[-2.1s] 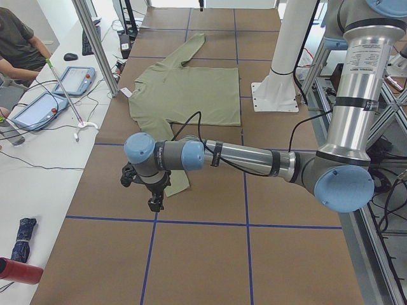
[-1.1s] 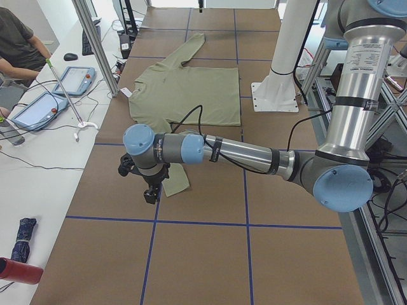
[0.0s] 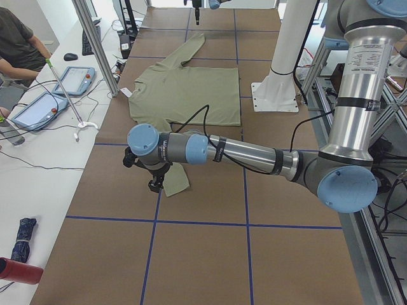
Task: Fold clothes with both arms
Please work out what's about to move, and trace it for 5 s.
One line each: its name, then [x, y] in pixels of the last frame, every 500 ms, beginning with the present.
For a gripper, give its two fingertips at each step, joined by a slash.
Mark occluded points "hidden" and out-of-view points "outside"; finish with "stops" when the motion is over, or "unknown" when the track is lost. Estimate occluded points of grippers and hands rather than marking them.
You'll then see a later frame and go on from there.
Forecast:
robot's right gripper: [199, 26]/[199, 22] [198, 32]/[200, 29] [196, 34]/[198, 31] [197, 35]/[199, 32] [198, 35]/[199, 33] [197, 34]/[197, 34] [194, 28]/[194, 28] [189, 33]/[189, 33] [188, 67]/[188, 66] [177, 86]/[177, 86] [168, 98]/[168, 98]

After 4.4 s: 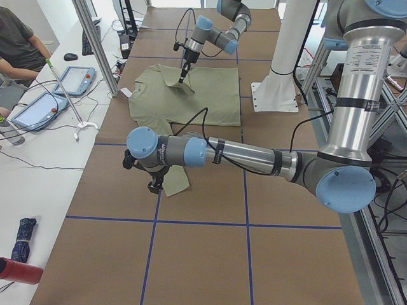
robot's left gripper: [161, 187]/[169, 166] [161, 185]/[169, 164] [164, 184]/[170, 164] [168, 194]/[171, 175] [170, 201]/[172, 184] [169, 199]/[171, 184] [169, 195]/[170, 188] [168, 183]/[168, 182] [166, 130]/[166, 129] [176, 79]/[176, 78] [172, 56]/[172, 56]
robot's right gripper: [180, 83]/[180, 82] [169, 97]/[169, 97] [167, 103]/[170, 98] [171, 90]/[175, 85] [171, 62]/[176, 59] [174, 50]/[177, 47] [174, 49]/[178, 46] [176, 47]/[179, 44] [182, 37]/[184, 35] [187, 28]/[189, 26] [191, 26]/[193, 24]

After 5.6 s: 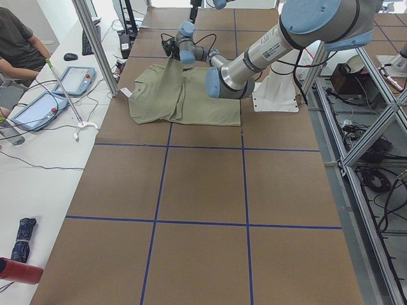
robot's left gripper: [173, 57]/[173, 57] [180, 59]/[177, 53] [192, 64]/[187, 55] [196, 76]/[193, 65] [196, 79]/[193, 68] [196, 81]/[193, 70] [196, 81]/[193, 70] [196, 80]/[193, 69] [196, 80]/[193, 69] [197, 84]/[194, 74] [212, 97]/[208, 87]
robot's right gripper: [191, 26]/[193, 24] [192, 27]/[194, 25] [200, 39]/[202, 37] [213, 57]/[217, 54] [223, 66]/[228, 63] [228, 69]/[233, 67] [232, 70]/[236, 67] [235, 71]/[239, 68] [237, 70]/[239, 69] [239, 69]/[239, 69] [240, 67]/[240, 67]

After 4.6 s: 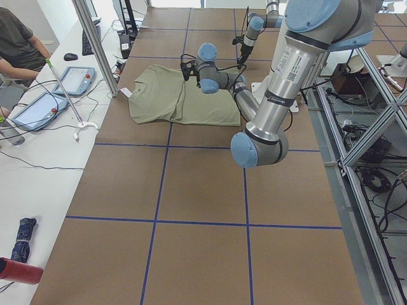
olive green long-sleeve shirt: [184, 95] [184, 95] [184, 95] [184, 95] [184, 95] [184, 95] [185, 94] [186, 93] [187, 92] [180, 93] [172, 94]
robot's left gripper: [198, 86]/[195, 75] [214, 99]/[210, 89] [227, 116]/[223, 108] [238, 126]/[235, 119] [241, 128]/[238, 123] [240, 123]/[240, 122] [244, 111]/[244, 111] [252, 102]/[251, 102] [236, 93]/[236, 93] [199, 97]/[199, 97] [168, 105]/[168, 105]
robot's right gripper: [239, 69]/[239, 69] [240, 67]/[240, 67] [239, 67]/[239, 67] [239, 67]/[239, 67] [238, 66]/[238, 66] [237, 66]/[237, 66] [239, 63]/[239, 63] [245, 56]/[245, 56] [230, 51]/[230, 51] [200, 56]/[200, 56] [174, 54]/[174, 54]

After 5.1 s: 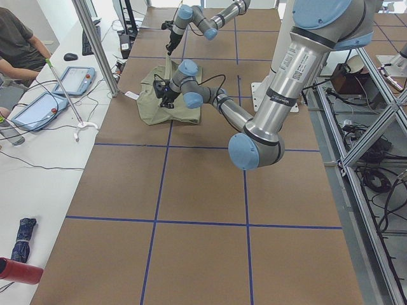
olive green long-sleeve shirt: [170, 95] [170, 95] [170, 95] [170, 95] [170, 95] [170, 95] [170, 95] [175, 92] [180, 88] [188, 84] [207, 79]
robot's left gripper: [162, 106]/[162, 106] [151, 116]/[151, 115] [149, 117]/[149, 117] [149, 117]/[149, 114] [151, 114]/[150, 109] [154, 113]/[154, 107] [155, 113]/[154, 107] [155, 112]/[154, 106] [156, 109]/[155, 103] [167, 96]/[166, 90] [180, 90]/[179, 84]
robot's right gripper: [170, 55]/[170, 55] [162, 59]/[162, 59] [160, 61]/[160, 61] [160, 62]/[160, 62] [168, 60]/[172, 58] [189, 63]/[194, 60] [192, 68]/[198, 65] [195, 68]/[197, 67] [199, 65]/[200, 65] [222, 56]/[223, 56] [248, 58]/[248, 58]

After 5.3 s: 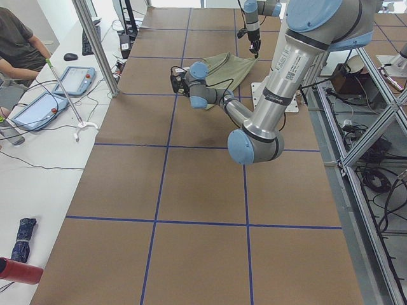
olive green long-sleeve shirt: [218, 76] [218, 76] [218, 76] [218, 77] [214, 80] [210, 83] [205, 86] [195, 90] [186, 94] [179, 98] [179, 98]
robot's left gripper: [184, 93]/[183, 86] [198, 105]/[194, 97] [205, 109]/[201, 102] [207, 109]/[204, 103] [204, 106]/[203, 106] [191, 109]/[191, 108] [153, 105]/[153, 105] [130, 106]/[130, 105] [132, 102]/[131, 98] [148, 107]/[146, 99] [151, 112]/[149, 103]
robot's right gripper: [257, 58]/[257, 58] [244, 56]/[249, 53] [230, 50]/[238, 47] [229, 51]/[237, 48] [228, 52]/[237, 49] [227, 53]/[236, 50] [224, 53]/[233, 50] [216, 53]/[225, 51] [210, 59]/[218, 58] [207, 72]/[212, 68] [213, 80]/[211, 73]

